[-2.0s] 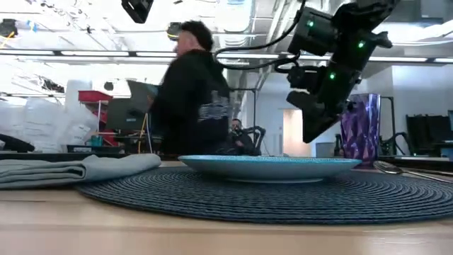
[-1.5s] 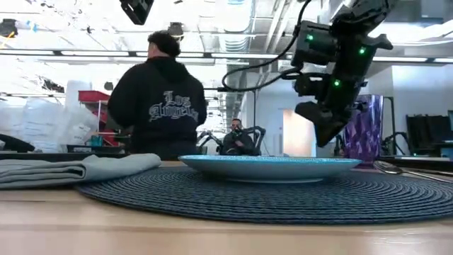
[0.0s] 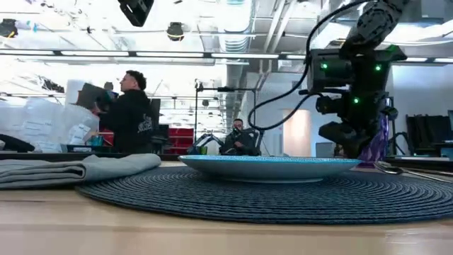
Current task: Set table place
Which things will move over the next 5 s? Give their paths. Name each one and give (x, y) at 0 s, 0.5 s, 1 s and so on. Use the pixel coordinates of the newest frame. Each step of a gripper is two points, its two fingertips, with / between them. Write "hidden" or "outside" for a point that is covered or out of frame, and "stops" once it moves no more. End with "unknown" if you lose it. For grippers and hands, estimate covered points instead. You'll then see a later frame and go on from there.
purple faceted cup: (367, 131) (369, 131) (370, 132) (372, 132) (374, 132) stops
right gripper: (349, 159)/(353, 159) (317, 132)/(321, 134) (318, 140)/(323, 140) (322, 149)/(328, 149) (324, 153)/(331, 153) (320, 153)/(328, 153) (322, 157)/(332, 157) (324, 160)/(337, 161) (319, 153)/(328, 154) (313, 146)/(319, 147) (307, 139)/(310, 140)

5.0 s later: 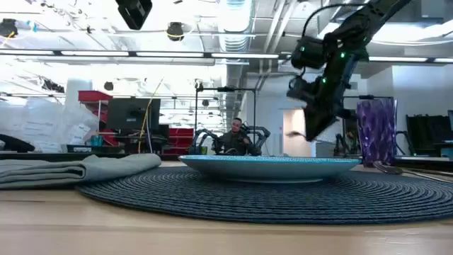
metal fork: (309, 138) (262, 91) (219, 50) (164, 43) (142, 47) (139, 59) (113, 89) (91, 121) (91, 140) (92, 160) (92, 168)
right gripper: (307, 139)/(310, 140) (253, 88)/(256, 90) (212, 45)/(213, 47) (156, 39)/(158, 43) (132, 44)/(133, 48) (131, 56)/(134, 61) (105, 87)/(108, 93) (84, 114)/(89, 120) (112, 123)/(119, 129) (140, 132)/(149, 138) (186, 126)/(194, 130)

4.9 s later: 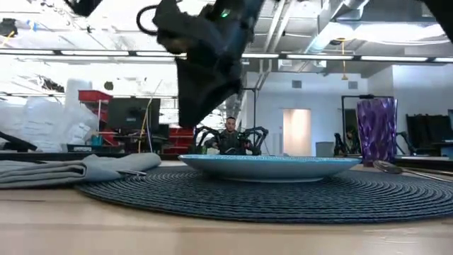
right gripper: (180, 125)/(189, 128) (207, 133)/(214, 136) (222, 144)/(229, 146) (209, 30)/(212, 34) outside outside outside outside (163, 4)/(165, 15) outside outside
left gripper: outside outside (145, 78)/(150, 72) outside outside outside outside outside outside outside (70, 111)/(83, 110)

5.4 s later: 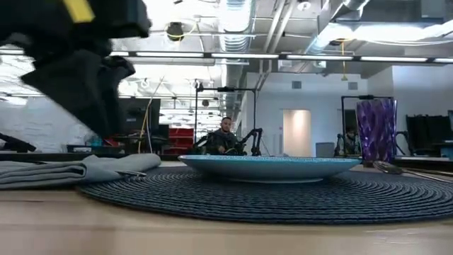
metal fork: (92, 168) (92, 168) (92, 168) (92, 168) (92, 168) (92, 168) (92, 168) (93, 162) (96, 146) (98, 131) (115, 97)
left gripper: (105, 137)/(119, 135) (110, 137)/(125, 139) (134, 134)/(147, 138) (111, 144)/(122, 146) (75, 157)/(85, 156) (56, 165)/(64, 162) (61, 165)/(68, 163) (71, 160)/(77, 158) (89, 145)/(95, 143) (107, 131)/(112, 128) (129, 98)/(133, 95)

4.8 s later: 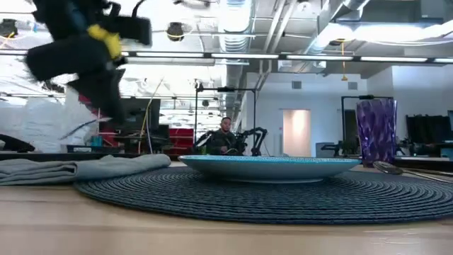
metal fork: (100, 122) (139, 59) (138, 73) (110, 117) (106, 116) (66, 91) (26, 67) hidden (88, 130) (91, 134) (54, 126)
left gripper: (118, 122)/(122, 119) (146, 62)/(149, 58) (142, 78)/(144, 74) (123, 118)/(126, 113) (110, 118)/(113, 113) (90, 96)/(93, 91) (70, 73)/(73, 70) (61, 98)/(66, 95) (75, 122)/(81, 119) (78, 128)/(85, 126) (49, 109)/(57, 106)

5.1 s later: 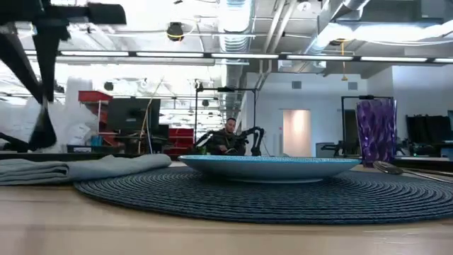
metal fork: (44, 124) (59, 127) (74, 130) (94, 159) (86, 168) stops
right gripper: outside outside outside outside (283, 8)/(286, 13) (213, 22)/(219, 29) (151, 75)/(158, 87) (155, 88)/(162, 96) (138, 60)/(147, 71) (122, 32)/(131, 46) (92, 108)/(103, 118)
left gripper: (42, 103)/(50, 101) (59, 111)/(66, 109) (76, 118)/(83, 118) (90, 108)/(109, 108) outside outside outside outside outside outside outside

